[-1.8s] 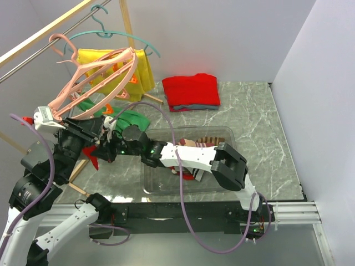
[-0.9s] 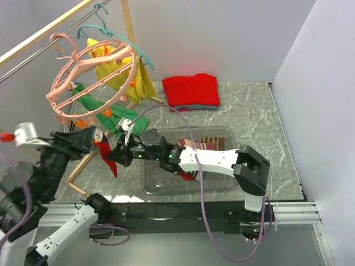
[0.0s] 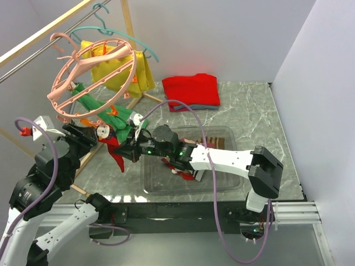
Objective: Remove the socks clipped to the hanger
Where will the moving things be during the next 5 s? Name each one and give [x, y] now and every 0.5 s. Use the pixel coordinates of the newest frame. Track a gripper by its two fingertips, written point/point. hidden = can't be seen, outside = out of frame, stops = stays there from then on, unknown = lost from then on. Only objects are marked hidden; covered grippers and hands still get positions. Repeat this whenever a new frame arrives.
red sock: [111, 145] [109, 149] [111, 150] [112, 151] [120, 161] [159, 146] [170, 144] [180, 142] [183, 141] [179, 140] [179, 140]
grey sock with black stripes: hidden hidden hidden hidden [92, 145] [90, 148] [89, 148] [88, 147] [85, 147] [83, 148] [81, 149]
robot's left gripper: [80, 136]/[91, 128] [75, 134]/[83, 126] [81, 128]/[91, 119] [87, 123]/[94, 118] [87, 121]/[89, 120] [84, 121]/[86, 120] [81, 118]/[83, 117] [83, 117]/[84, 116] stops
robot's right gripper: [113, 151]/[113, 151] [112, 159]/[112, 159] [113, 159]/[113, 159] [114, 160]/[114, 160] [116, 160]/[116, 160] [162, 144]/[162, 144] [172, 144]/[189, 136] [112, 152]/[125, 136] [86, 153]/[97, 136] [73, 154]/[85, 138] [75, 149]/[76, 149]

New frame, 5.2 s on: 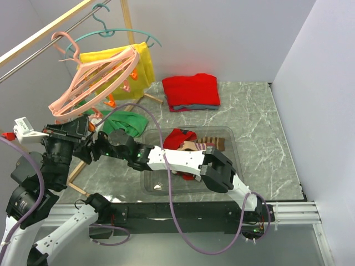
grey sock with black stripes: [80, 150] [81, 150] [82, 155] [85, 168] [92, 174] [102, 174] [101, 173] [111, 171] [138, 164] [174, 144] [171, 153]
pink round clip hanger: [93, 80] [94, 80] [94, 80] [89, 84] [88, 84] [88, 83] [87, 85] [86, 87] stops
robot's left gripper: [85, 116]/[86, 115] [84, 115]/[85, 114] [81, 124]/[92, 115] [65, 132]/[76, 129] [63, 142]/[76, 134] [79, 137]/[89, 129] [82, 135]/[85, 133] [78, 135]/[82, 132] [76, 135]/[80, 132] stops
robot's right gripper: [72, 154]/[79, 143] [70, 142]/[75, 136] [74, 155]/[74, 155] [77, 165]/[77, 165] [87, 174]/[87, 174] [94, 169]/[94, 169] [97, 168]/[97, 168] [104, 171]/[104, 171] [137, 164]/[137, 164] [189, 137]/[189, 137] [169, 164]/[169, 164]

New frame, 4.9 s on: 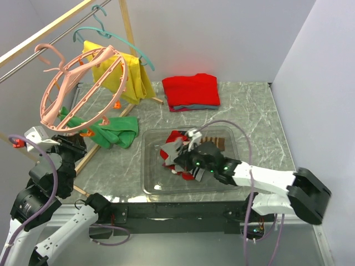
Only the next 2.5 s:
grey sock with black stripes: [174, 151] [159, 159] stops
pink round clip hanger: [84, 88] [84, 85] [81, 85] [77, 90] [70, 93] [65, 91]
robot's left gripper: [75, 136]/[79, 134] [69, 142]/[84, 132] [92, 140]/[108, 144] [151, 143]/[159, 153] [152, 157]/[156, 165] [148, 160]/[151, 163]
robot's right gripper: [174, 160]/[174, 160] [161, 164]/[168, 159] [167, 158]/[178, 151] [172, 164]/[185, 156] [189, 166]/[198, 161] [204, 159]/[212, 161]

